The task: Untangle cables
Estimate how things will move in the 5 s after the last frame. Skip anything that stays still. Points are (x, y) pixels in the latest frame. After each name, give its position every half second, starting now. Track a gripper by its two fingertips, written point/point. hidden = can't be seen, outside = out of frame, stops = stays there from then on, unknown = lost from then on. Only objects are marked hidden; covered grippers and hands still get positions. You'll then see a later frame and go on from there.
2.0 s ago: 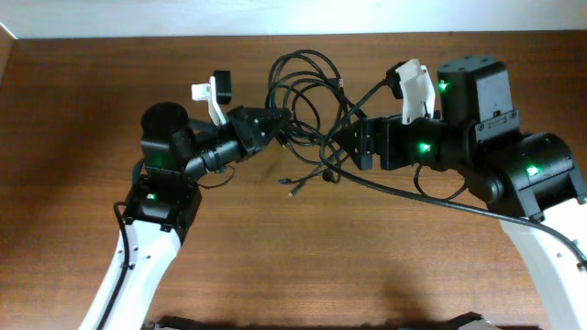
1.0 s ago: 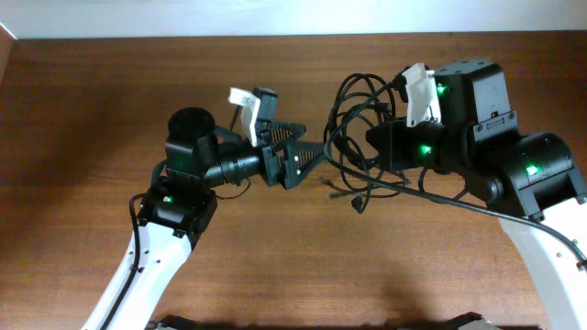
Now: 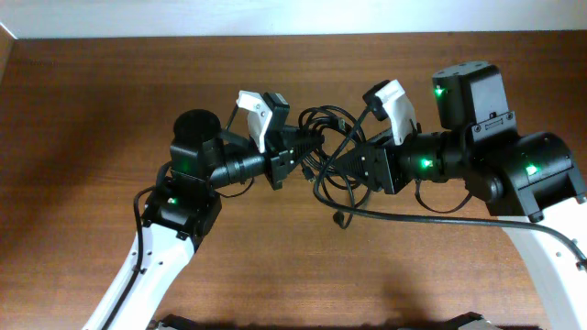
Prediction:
black cable 1: (338, 160) (327, 126) (326, 109) (314, 111) (290, 111) (274, 113) (259, 116) (260, 125) (274, 137) (280, 158) (283, 166)
black cable 2: (334, 154) (321, 118) (320, 99) (306, 101) (276, 99) (259, 100) (241, 101) (245, 109) (263, 121) (267, 145) (270, 160)
black cable 3: (338, 160) (326, 120) (325, 99) (313, 100) (285, 99) (268, 100) (250, 101) (253, 109) (270, 123) (274, 146) (276, 160)
robot's left gripper: (322, 136)/(323, 137) (296, 119)/(297, 119) (308, 106)/(308, 105) (312, 99)/(312, 99) (234, 72)/(234, 71) (157, 64)/(156, 64) (174, 72)/(174, 72) (238, 80)/(238, 80) (252, 86)/(252, 85) (243, 126)/(244, 125) (246, 141)/(246, 140)
robot's right gripper: (338, 163)/(349, 156) (342, 158)/(383, 151) (360, 135)/(407, 142) (371, 136)/(420, 145) (376, 139)/(426, 147) (380, 140)/(431, 148) (346, 143)/(393, 139) (298, 192)/(330, 158) (308, 179)/(308, 179) (303, 166)/(303, 166) (306, 145)/(306, 145)

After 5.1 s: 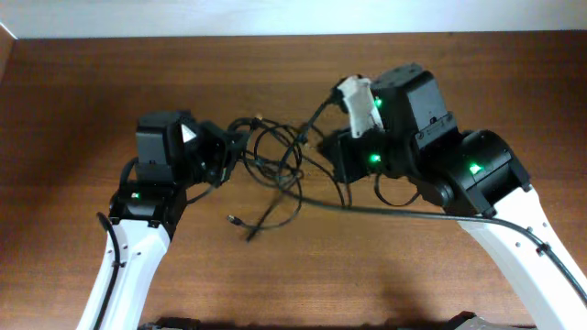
black cable 1: (284, 167) (292, 133) (310, 139) (297, 119) (225, 115) (266, 147) (249, 220) stops
black cable 2: (271, 162) (288, 126) (305, 133) (281, 124) (218, 128) (262, 154) (252, 191) stops
black cable 3: (277, 162) (292, 128) (310, 138) (290, 133) (231, 136) (273, 158) (280, 191) stops
robot's left gripper: (247, 136)/(248, 135) (274, 106)/(274, 106) (296, 109)/(296, 109) (227, 82)/(227, 82) (174, 77)/(174, 76) (237, 118)/(241, 118) (226, 156)/(255, 143) (191, 185)/(231, 171) (116, 201)/(170, 186) (78, 226)/(126, 193) (99, 219)/(144, 189)
robot's right gripper: (320, 147)/(321, 147) (336, 145)/(388, 143) (331, 142)/(383, 140) (403, 137)/(455, 153) (415, 143)/(468, 161) (383, 136)/(432, 150) (379, 140)/(428, 151) (370, 149)/(418, 152) (271, 206)/(306, 190) (219, 254)/(244, 229) (239, 243)/(242, 239)

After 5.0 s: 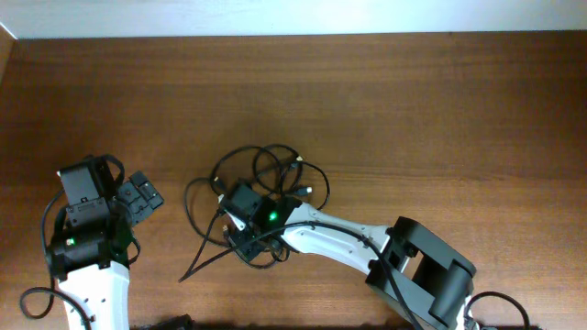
black cable 1: (249, 220) (275, 179) (349, 188) (336, 175) (316, 175) (307, 182) (349, 157) (413, 124) hidden hidden (581, 186)
black cable 2: (248, 191) (264, 170) (347, 191) (338, 185) (319, 184) (303, 188) (281, 195) (258, 201) (253, 194) stops
black cable 3: (280, 191) (284, 174) (356, 194) (349, 191) (335, 190) (325, 194) (316, 191) (309, 182) stops
robot's left gripper: (99, 219)/(144, 189) (128, 210)/(172, 187) (175, 190)/(215, 190) (252, 182)/(278, 180) (261, 200)/(272, 157) (275, 172)/(275, 171) (219, 192)/(219, 192) (197, 208)/(197, 208) (199, 208)/(199, 208) (209, 206)/(209, 206) (214, 206)/(214, 206)
robot's right gripper: (239, 243)/(242, 239) (275, 163)/(275, 163) (360, 164)/(360, 164) (328, 138)/(328, 138) (307, 153)/(307, 153) (299, 164)/(299, 164) (371, 135)/(371, 135) outside outside outside outside

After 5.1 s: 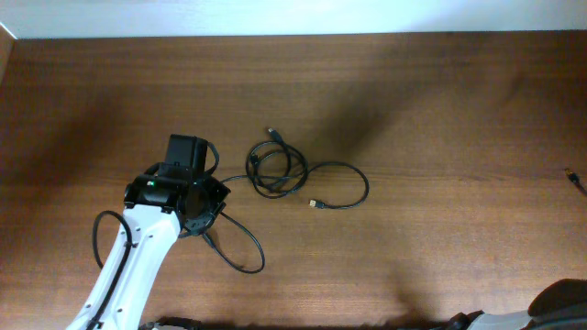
black cable 1: (581, 186) (581, 202) (577, 197) (569, 188) (569, 188) hidden hidden hidden hidden (569, 188) (569, 188)
black cable 2: (254, 194) (254, 194) (254, 195) (270, 180) (311, 165) (337, 203) (345, 203) (355, 160) (386, 96) (464, 81) (553, 82)
black cable 3: (307, 178) (307, 178) (307, 178) (313, 178) (327, 191) (324, 240) (323, 251) (321, 243) (320, 231) stops
robot's left gripper: (216, 206)/(216, 206) (217, 206)/(217, 206) (218, 206)/(218, 206) (243, 201)/(243, 201) (313, 137)/(313, 137) (336, 182)/(336, 182) (331, 157)/(331, 157) (331, 144)/(335, 161) (309, 155)/(331, 195) (304, 159)/(328, 196) (301, 170)/(325, 207)
robot's right gripper: outside outside (579, 168)/outside (515, 116)/(566, 126) (404, 172)/(437, 133) (367, 186)/(375, 140) (359, 185)/(365, 144) (362, 158)/(362, 158) (403, 5)/(403, 5) outside outside

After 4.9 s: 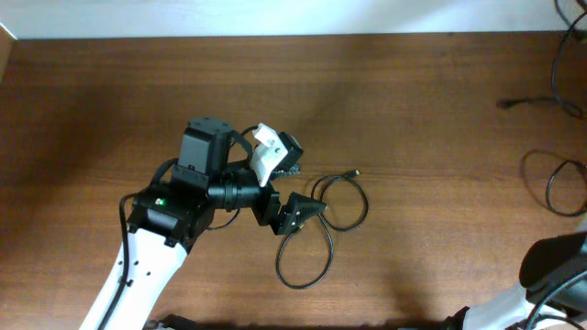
black cable 2: (558, 78) (534, 101) (537, 94) stops
black cable 3: (322, 227) (322, 227) (322, 227) (322, 227) (322, 227) (322, 227) (321, 213) (348, 183) (392, 145) (436, 107) (446, 99)
robot's left gripper: (301, 169)/(325, 206) (301, 170)/(325, 207) (301, 170)/(325, 207) (249, 171)/(292, 184) (176, 172)/(225, 164) (163, 175)/(212, 163) stops
robot's right gripper: outside (566, 73)/(567, 73) (553, 55)/outside (469, 99)/(500, 110) (337, 187)/(371, 174) (297, 237)/(326, 220) (316, 227)/(316, 227) (370, 90)/(370, 90) (421, 48)/(421, 48) (469, 91)/(469, 91) (425, 95)/(462, 102)

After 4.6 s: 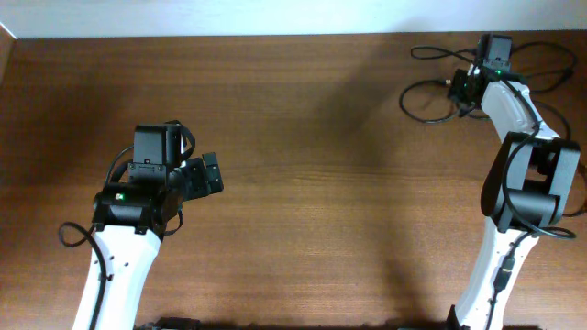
robot's left gripper: (164, 179)/(213, 168) (164, 178)/(213, 166) (164, 179)/(213, 168) (164, 179)/(213, 168) (164, 179)/(213, 168) (179, 194)/(226, 191) (179, 187)/(229, 197) (163, 202)/(211, 197) (178, 198)/(226, 203) stops
robot's right gripper: (463, 90)/(463, 90) (426, 105)/(464, 111) (436, 116)/(483, 127) (430, 143)/(477, 156) (431, 143)/(477, 157) (431, 143)/(477, 157) (431, 144)/(477, 157) (431, 144)/(478, 157) (431, 144)/(478, 157) (431, 144)/(478, 157) (434, 136)/(481, 149)

